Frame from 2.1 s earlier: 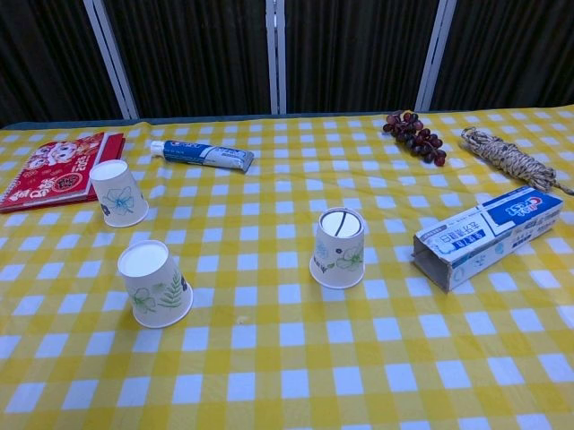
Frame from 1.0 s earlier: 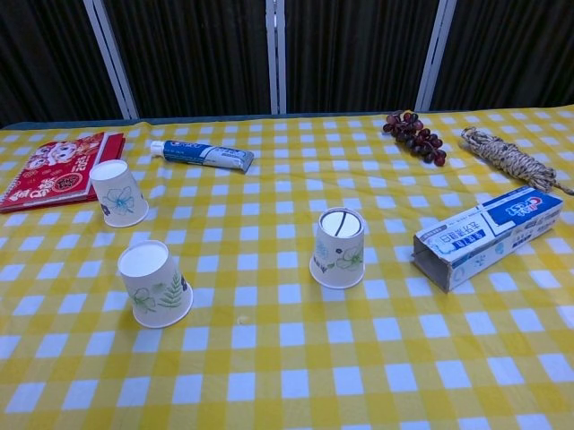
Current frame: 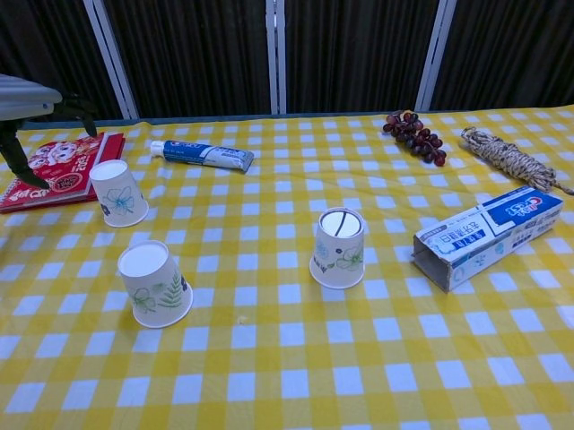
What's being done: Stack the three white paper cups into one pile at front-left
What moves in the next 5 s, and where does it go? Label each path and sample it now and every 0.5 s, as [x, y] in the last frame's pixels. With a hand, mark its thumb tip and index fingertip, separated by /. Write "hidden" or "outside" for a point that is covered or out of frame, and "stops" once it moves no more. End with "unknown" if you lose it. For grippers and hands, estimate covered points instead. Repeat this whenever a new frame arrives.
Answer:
white paper cup with blue flower: [119, 193] [119, 193] [121, 193] [127, 178] [139, 164] [137, 190] [128, 213] [129, 230] [150, 271] stops
left robot hand: [48, 187]/[94, 135] [77, 195]/[114, 153] [100, 194]/[127, 162] [107, 181]/[132, 147] [112, 168]/[145, 128] [104, 193]/[147, 152] [93, 215]/[140, 175] [88, 224]/[142, 180] [81, 231]/[159, 154] [56, 210]/[126, 106] outside

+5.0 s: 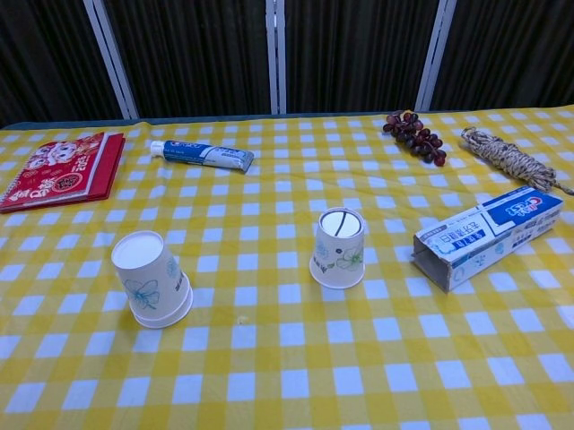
white paper cup with black line: [338, 248] [338, 248] [338, 248] [338, 248] [338, 248] [319, 230] [272, 200] [220, 191] [173, 196] [137, 213] [139, 228]
right robot hand: outside outside [339, 232]/[309, 185] [341, 240]/[313, 196] [349, 244]/[326, 207] [331, 227]/[310, 190] [282, 195]/[263, 157] [231, 184]/[212, 143] [181, 189]/[162, 144] [141, 209]/[122, 162] [142, 226]/[122, 177]

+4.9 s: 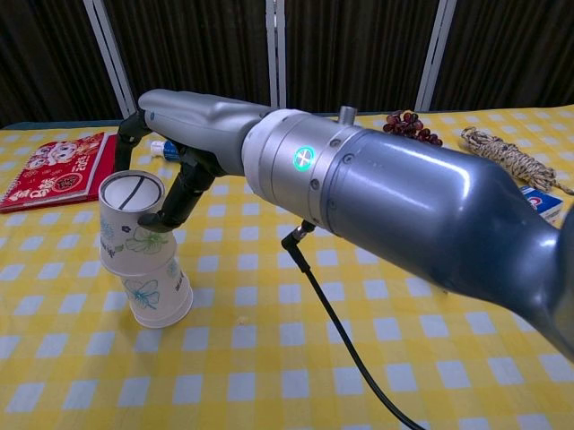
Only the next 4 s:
white paper cup with black line: [136, 224] [145, 240] [146, 249] [146, 249] [146, 249] [147, 259] [148, 270] stops
right robot hand: [139, 221]/[120, 174] [150, 232]/[126, 175] [171, 221]/[143, 158] [190, 218]/[162, 151] [166, 222]/[141, 144] [148, 218]/[126, 137] [185, 199]/[161, 117] [364, 189]/[336, 95] [539, 218]/[514, 107]

